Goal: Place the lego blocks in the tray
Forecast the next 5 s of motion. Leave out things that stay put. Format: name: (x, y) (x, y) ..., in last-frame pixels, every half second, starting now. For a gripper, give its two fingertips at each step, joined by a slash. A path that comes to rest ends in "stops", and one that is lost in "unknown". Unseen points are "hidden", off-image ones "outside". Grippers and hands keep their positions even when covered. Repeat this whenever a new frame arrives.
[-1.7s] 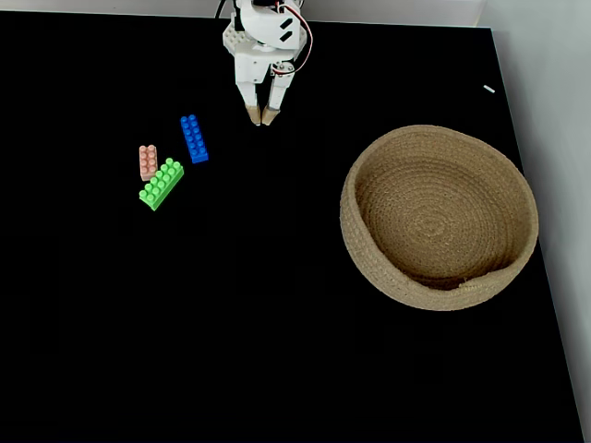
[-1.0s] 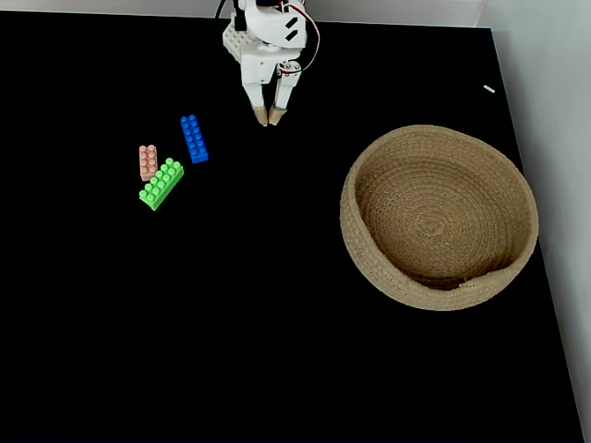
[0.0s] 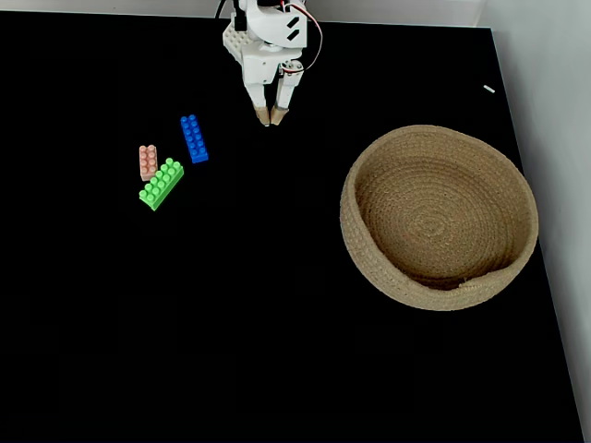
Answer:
blue lego block: (194, 138) (194, 138) (194, 138) (194, 138) (194, 138) (190, 142) (190, 144) (259, 141) (365, 156) (394, 199) (405, 216)
white robot gripper: (267, 126)/(275, 125) (240, 120)/(261, 118) (213, 114)/(246, 111) (186, 108)/(232, 104) (170, 133)/(215, 128) (169, 148)/(204, 147) (177, 153)/(203, 156) (245, 151)/(274, 150) (353, 157)/(392, 147) (388, 175)/(442, 156) (296, 172)/(356, 166)

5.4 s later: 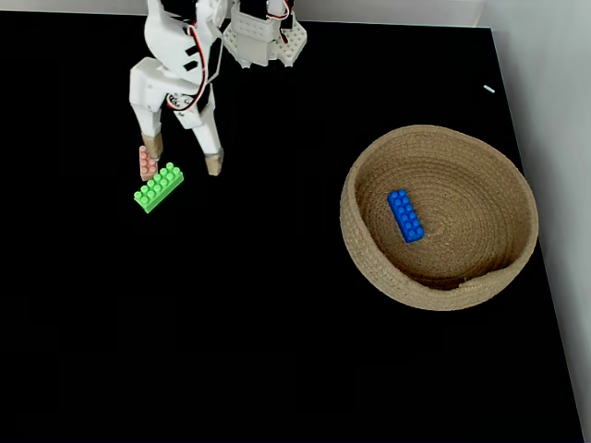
green lego block: (159, 187) (159, 187) (159, 187) (159, 188) (218, 186) (277, 184) (375, 179) (419, 195) (382, 250) stops
white robot gripper: (155, 160)/(214, 175) (133, 171)/(181, 194) (138, 178)/(180, 201) (142, 189)/(180, 211) (202, 194)/(238, 206) (261, 198)/(296, 201) (360, 197)/(393, 188) (399, 198)/(439, 182) (294, 188)/(364, 175) (137, 137)/(194, 149) (124, 135)/(181, 141)

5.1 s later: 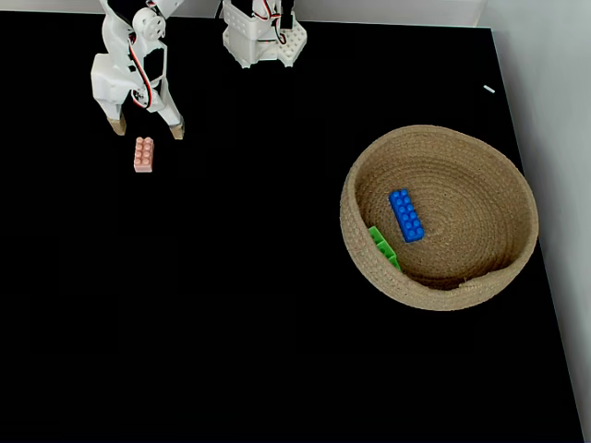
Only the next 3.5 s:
pink lego block: (143, 154) (141, 155) (139, 155) (144, 158) (247, 163) (372, 189) (437, 236) (454, 255)
white robot gripper: (121, 135)/(178, 139) (123, 148)/(167, 153) (125, 162)/(155, 167) (130, 170)/(156, 176) (233, 175)/(264, 177) (367, 183)/(409, 172) (375, 190)/(426, 175) (285, 166)/(312, 160)

